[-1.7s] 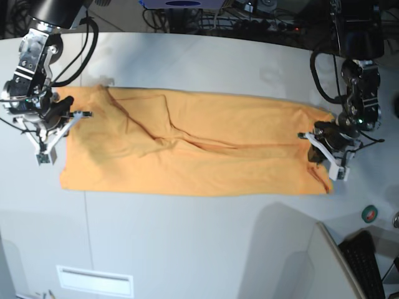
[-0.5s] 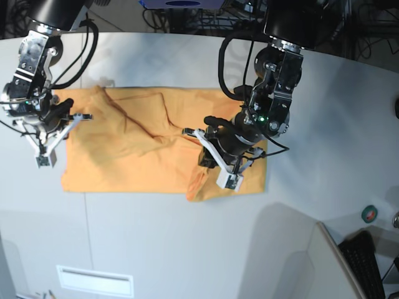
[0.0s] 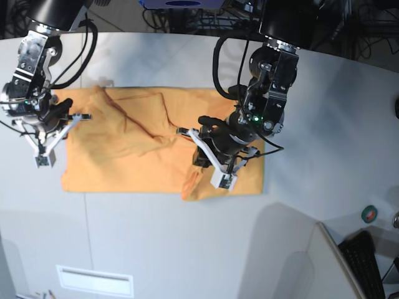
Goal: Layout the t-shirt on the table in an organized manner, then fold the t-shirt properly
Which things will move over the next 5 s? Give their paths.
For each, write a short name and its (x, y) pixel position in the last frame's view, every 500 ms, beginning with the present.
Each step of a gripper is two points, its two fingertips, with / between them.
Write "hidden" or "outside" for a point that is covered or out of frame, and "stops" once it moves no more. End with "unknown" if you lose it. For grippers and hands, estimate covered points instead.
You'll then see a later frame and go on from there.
robot's left gripper: (198, 163)/(195, 162) (193, 163)/(190, 162) (188, 163)/(185, 162) (188, 163)/(185, 162) (172, 157)/(143, 143) (230, 180)/(230, 180) (211, 147)/(211, 147) (190, 132)/(190, 132) (286, 140)/(286, 140) (276, 138)/(276, 138) (252, 154)/(252, 154)
robot's right gripper: (64, 140)/(64, 140) (64, 142)/(64, 142) (64, 142)/(64, 142) (64, 142)/(64, 142) (64, 142)/(64, 142) (64, 140)/(64, 140) (65, 141)/(64, 141) (63, 146)/(62, 146) (80, 146)/(61, 143) (68, 147)/(52, 140) (87, 146)/(70, 141)

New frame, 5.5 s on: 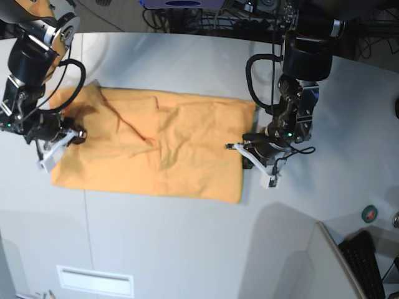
orange t-shirt: (152, 145) (150, 149) (169, 151) (184, 152) stops
robot's left gripper: (242, 166)/(242, 166) (229, 167)/(229, 167) (228, 170)/(227, 170) (227, 168)/(227, 168) (228, 168)/(228, 168) (228, 168)/(228, 168) (295, 165)/(295, 165) (365, 116)/(365, 116) stops
robot's right gripper: (82, 143)/(80, 143) (90, 160)/(89, 160) (141, 173)/(139, 173) (190, 177)/(189, 177) (214, 171)/(212, 172) (216, 173)/(215, 174) (230, 169)/(208, 180) (168, 222)/(168, 222) (148, 176)/(148, 176) (216, 143)/(216, 143) (215, 128)/(215, 128)

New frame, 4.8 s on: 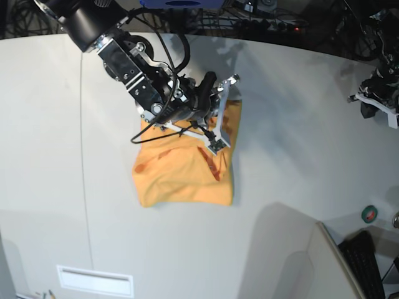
robot's left gripper: (365, 116)/(365, 116) (365, 117)/(365, 117) (365, 116)/(365, 116) (365, 118)/(365, 118) (365, 118)/(365, 118) (365, 118)/(365, 118) (365, 119)/(365, 119) (343, 133)/(343, 133) (336, 138)/(336, 138) (351, 131)/(351, 131) (349, 131)/(349, 131)
robot's right gripper: (219, 115)/(219, 115) (214, 172)/(214, 172) (200, 112)/(200, 112) (206, 153)/(187, 159) (202, 159)/(176, 161) (194, 174)/(194, 174) (215, 214)/(214, 214) (233, 220)/(233, 220) (260, 213)/(244, 218) (192, 198)/(192, 198) (214, 171)/(214, 171)

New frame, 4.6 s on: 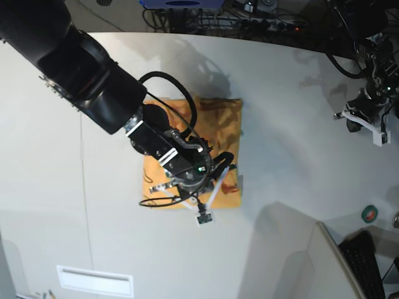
orange t-shirt: (191, 154) (191, 154) (191, 154) (191, 154) (191, 154) (191, 154) (192, 154) (195, 152) (205, 147) (208, 146) (209, 143)
robot's left gripper: (350, 130)/(350, 130) (349, 130)/(349, 130) (296, 127)/(296, 127) (261, 124)/(235, 124) (251, 121)/(231, 123) (235, 121)/(216, 123) (228, 128)/(217, 129) (246, 122)/(245, 122) (272, 118)/(265, 120) (301, 124)/(285, 130) (314, 114)/(314, 114)
robot's right gripper: (196, 196)/(196, 196) (221, 163)/(221, 163) (196, 183)/(196, 183) (107, 167)/(107, 167) (106, 164)/(106, 164) (105, 157)/(105, 157) (104, 157)/(104, 157) (132, 155)/(132, 155) (179, 139)/(179, 139) (188, 157)/(188, 157) (187, 182)/(187, 182)

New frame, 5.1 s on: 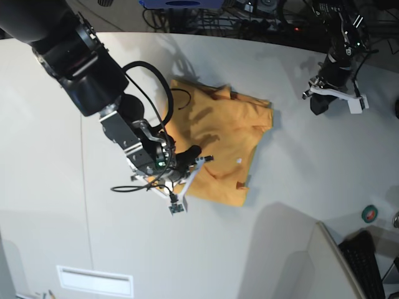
orange t-shirt: (209, 143) (209, 143) (209, 143) (225, 143) (216, 131) (188, 116) (176, 111) (171, 110) stops
robot's left gripper: (315, 113)/(315, 113) (296, 123)/(296, 123) (273, 157)/(246, 162) (265, 158)/(263, 159) (239, 150)/(237, 148) (202, 153)/(202, 150) (161, 149)/(161, 146) (173, 147)/(173, 144) (167, 146)/(166, 144) (165, 183)/(163, 147) (231, 147)/(231, 147)
robot's right gripper: (183, 182)/(183, 182) (186, 194)/(186, 194) (159, 159)/(159, 159) (111, 165)/(111, 165) (81, 150)/(81, 150) (66, 133)/(66, 133) (40, 116)/(40, 116) (41, 117)/(41, 117) (41, 117)/(41, 117) (42, 114)/(42, 114) (36, 108)/(36, 108)

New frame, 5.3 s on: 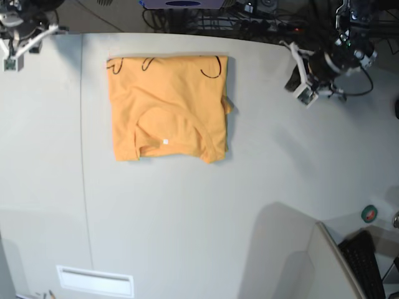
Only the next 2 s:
robot's left gripper: (285, 89)/(285, 89) (290, 4)/(290, 4) outside (280, 4)/(280, 4) (260, 11)/(260, 11)
robot's right gripper: (36, 56)/(36, 56) outside outside outside outside

